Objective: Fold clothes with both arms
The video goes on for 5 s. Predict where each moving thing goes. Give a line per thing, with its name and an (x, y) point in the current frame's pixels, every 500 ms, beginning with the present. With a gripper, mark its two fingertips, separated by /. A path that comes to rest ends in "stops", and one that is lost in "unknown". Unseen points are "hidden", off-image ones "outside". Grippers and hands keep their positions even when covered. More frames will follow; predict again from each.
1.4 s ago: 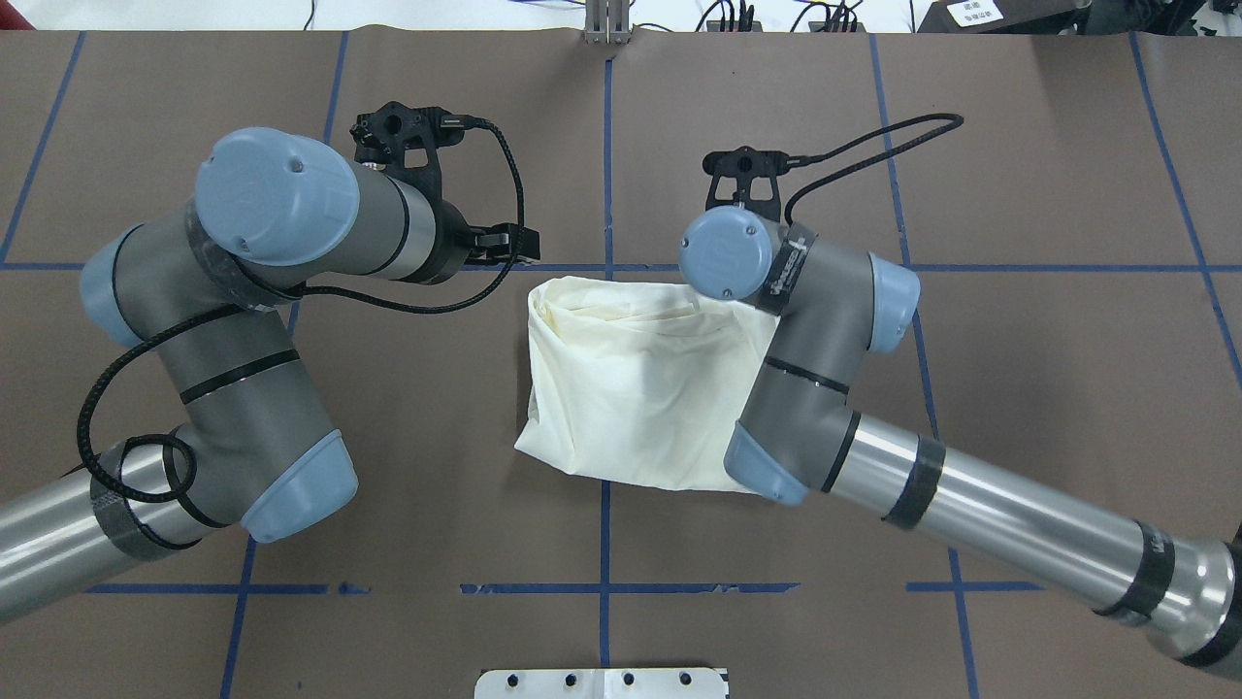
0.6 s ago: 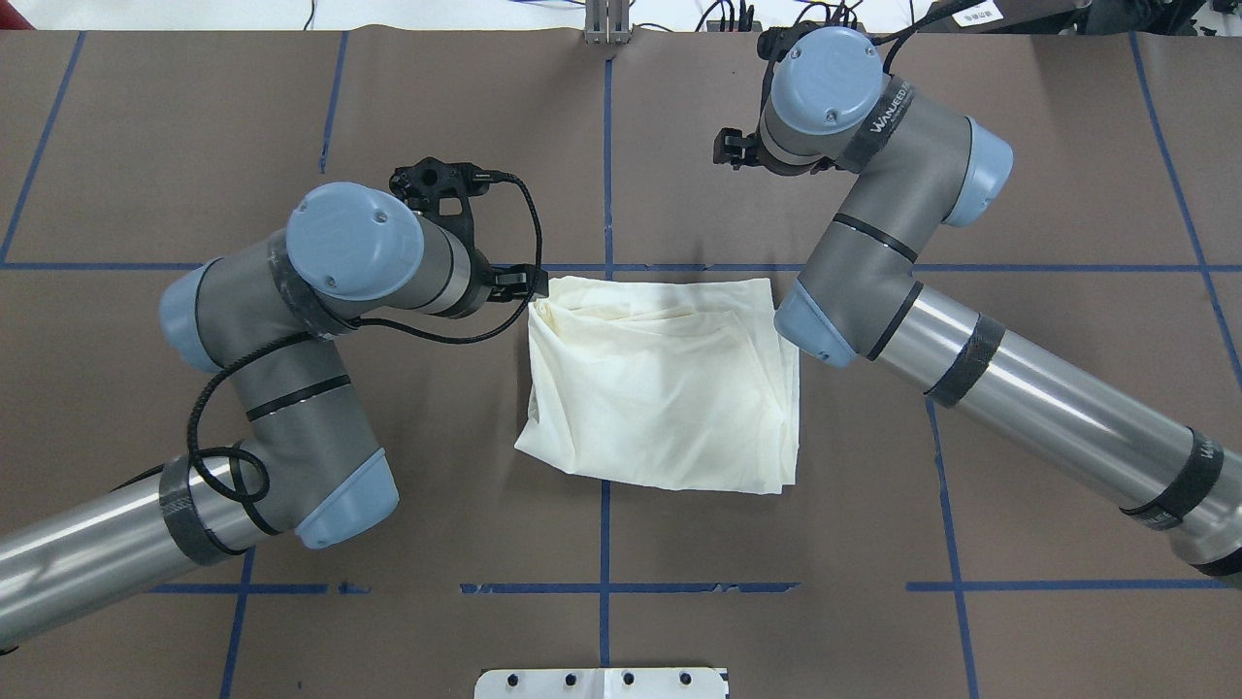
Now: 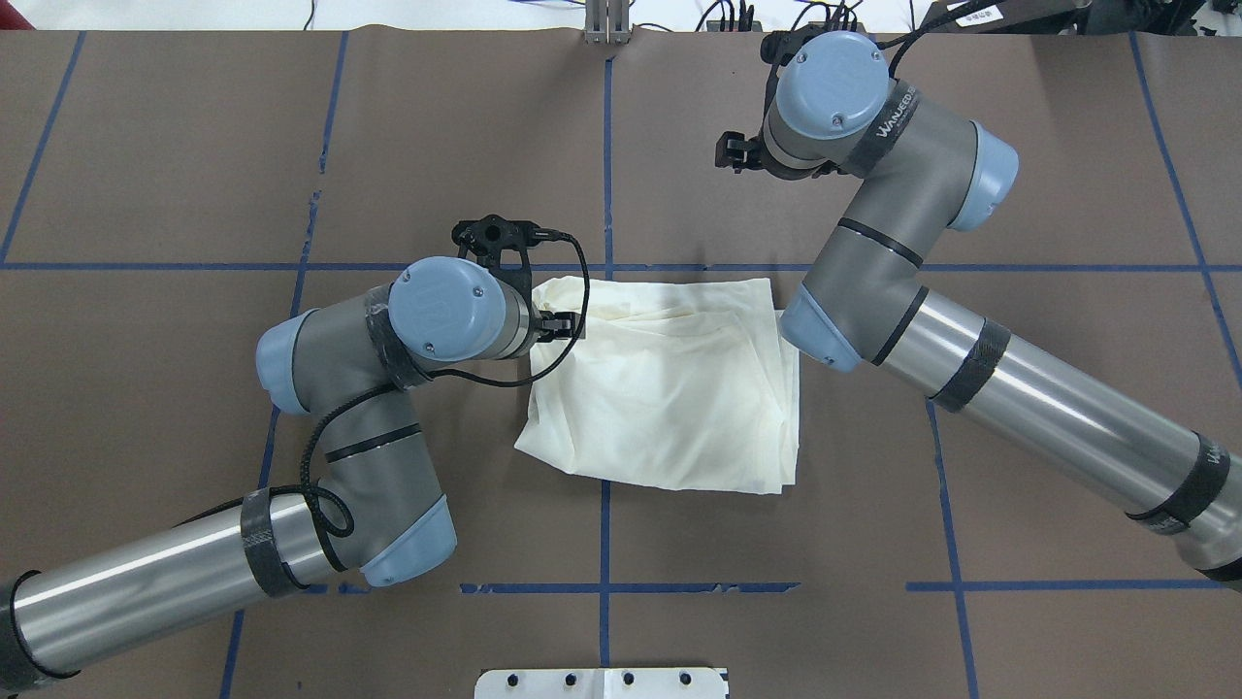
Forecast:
robot's left gripper: (494, 329)/(564, 330) (506, 334)/(575, 336) (508, 305)/(576, 305) (503, 248)/(570, 245) (474, 296)/(546, 293) (513, 397)/(581, 398) (534, 401)/(594, 403) (523, 408)/(577, 410) (535, 416)/(583, 419) (545, 442)/(588, 446) (541, 453)/(546, 454)
robot's right gripper: (741, 166)/(811, 170) (740, 165)/(810, 169) (739, 165)/(810, 169) (730, 176)/(802, 179) (728, 183)/(800, 186) (730, 184)/(801, 187) (731, 184)/(803, 188) (732, 185)/(804, 188) (735, 187)/(807, 190) (739, 189)/(811, 192) (744, 191)/(816, 195)

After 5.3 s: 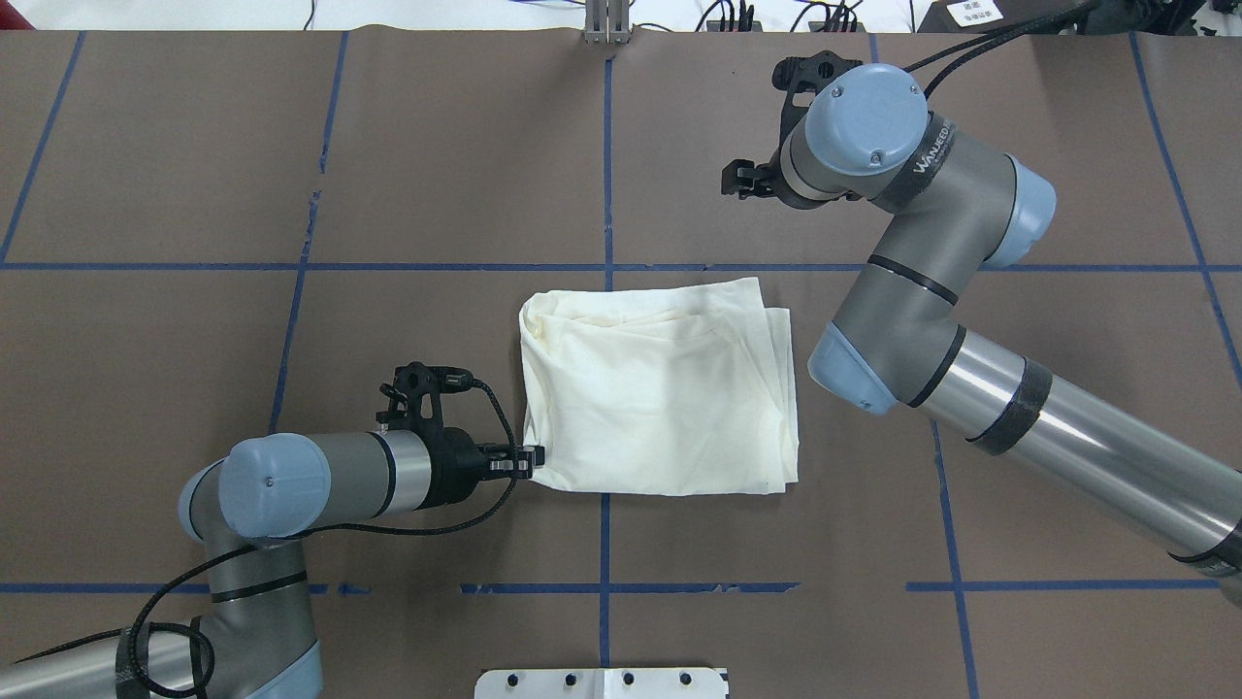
robot's left gripper: (541, 454)/(544, 454) (507, 457)/(547, 462) (544, 459)/(604, 459) (542, 460)/(602, 458) (533, 458)/(592, 456) (534, 447)/(595, 444) (485, 400)/(560, 397) (381, 323)/(465, 331) (215, 251)/(299, 278) outside outside
robot's right gripper: (745, 192)/(817, 195) (744, 192)/(816, 195) (743, 191)/(815, 194) (743, 191)/(815, 194) (743, 192)/(815, 194) (741, 195)/(812, 198) (767, 194)/(840, 197) (916, 184)/(996, 176) (1184, 189)/outside outside outside

